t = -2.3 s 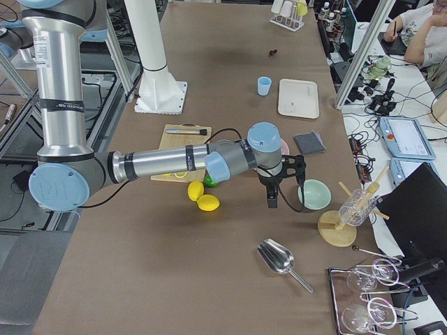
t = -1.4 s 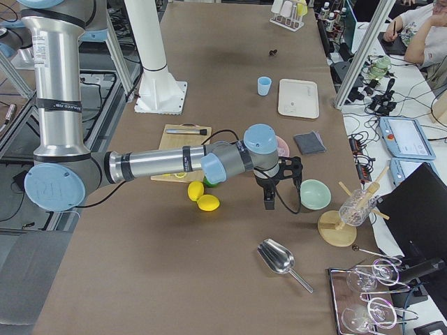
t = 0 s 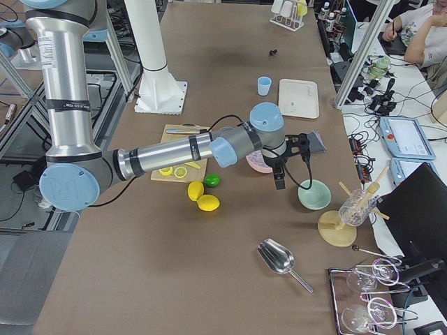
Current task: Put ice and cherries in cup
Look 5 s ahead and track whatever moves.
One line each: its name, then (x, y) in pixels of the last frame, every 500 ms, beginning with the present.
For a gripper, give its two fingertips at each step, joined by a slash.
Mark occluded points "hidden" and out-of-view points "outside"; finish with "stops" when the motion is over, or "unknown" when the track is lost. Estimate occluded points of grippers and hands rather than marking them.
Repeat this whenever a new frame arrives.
robot gripper: (281, 189)/(281, 186) (280, 171)/(280, 168) (278, 152)/(278, 150) (278, 149)/(278, 146) (279, 151)/(279, 149) (279, 154)/(279, 151) (278, 155)/(279, 152) (277, 156)/(279, 152) (277, 153)/(279, 150) (277, 150)/(279, 147) (276, 153)/(277, 150)

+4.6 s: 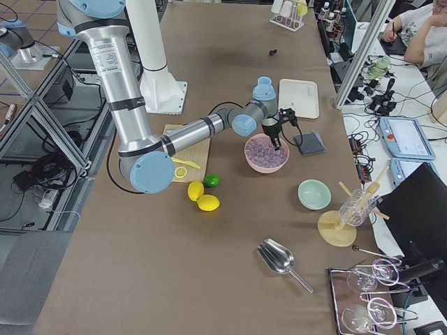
clear ice cube: (264, 158) (264, 158) (264, 158) (264, 158) (264, 158) (264, 158) (264, 158) (266, 156) (275, 141) (279, 123) (276, 102)
robot gripper: (277, 150)/(279, 147) (276, 154)/(277, 150) (274, 157)/(274, 154) (272, 160)/(272, 158) (269, 160)/(269, 157) (266, 159)/(266, 156) (263, 158)/(263, 156) (266, 157)/(266, 154) (275, 142)/(275, 140) (279, 124)/(279, 122) (276, 103)/(276, 101)

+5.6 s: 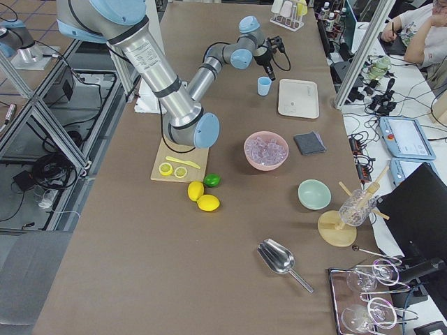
robot gripper: (273, 80)/(273, 78) (272, 78)/(273, 76) (271, 77)/(272, 75) (271, 79)/(271, 77) (270, 80)/(271, 78) (271, 80)/(272, 78) (273, 92)/(273, 90) (274, 114)/(275, 112) (272, 134)/(273, 132) (269, 151)/(270, 149) (273, 155)/(273, 152)

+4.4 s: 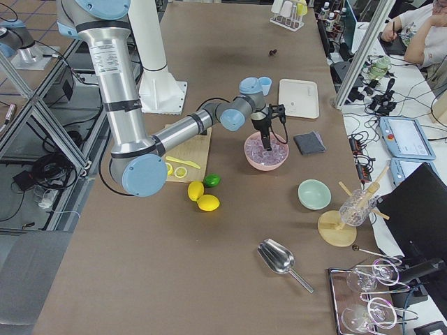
clear ice cube: (265, 157) (265, 157) (265, 157) (265, 157) (266, 156) (267, 152) (269, 148) (278, 122) (280, 92) (277, 76) (274, 74)
robot gripper: (268, 151)/(269, 148) (272, 154)/(273, 152) (274, 157)/(274, 154) (268, 157)/(268, 155) (265, 157)/(265, 154) (267, 153)/(267, 150) (268, 149)/(269, 146) (277, 124)/(279, 121) (279, 95)/(282, 91) (275, 79)/(278, 75) (273, 77)/(276, 73)

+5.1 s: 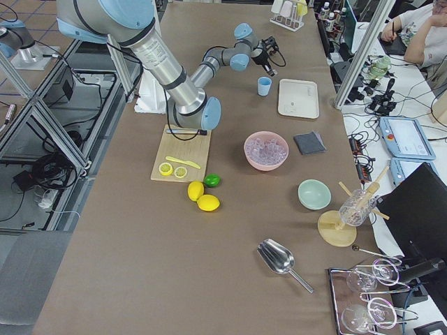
robot gripper: (272, 76)/(275, 73) (271, 78)/(272, 75) (269, 80)/(270, 77) (272, 90)/(272, 87) (276, 107)/(277, 105) (275, 125)/(275, 123) (267, 139)/(265, 137) (261, 151)/(257, 149) (259, 152)/(254, 150) stops

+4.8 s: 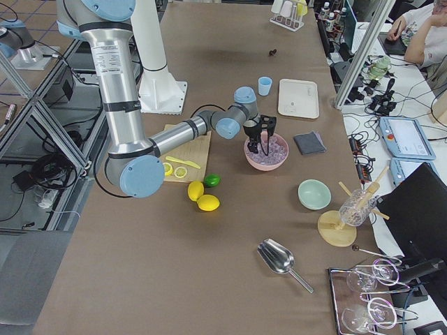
clear ice cube: (257, 157) (257, 157) (257, 157) (257, 157) (257, 157) (257, 157) (258, 156) (266, 144) (277, 127) (281, 107) (275, 81)
robot gripper: (256, 154)/(251, 151) (257, 154)/(252, 151) (259, 155)/(254, 152) (260, 156)/(255, 153) (260, 157)/(255, 154) (259, 158)/(254, 155) (259, 157)/(255, 155) (268, 145)/(263, 143) (279, 129)/(275, 127) (283, 108)/(278, 106) (276, 82)/(272, 80)

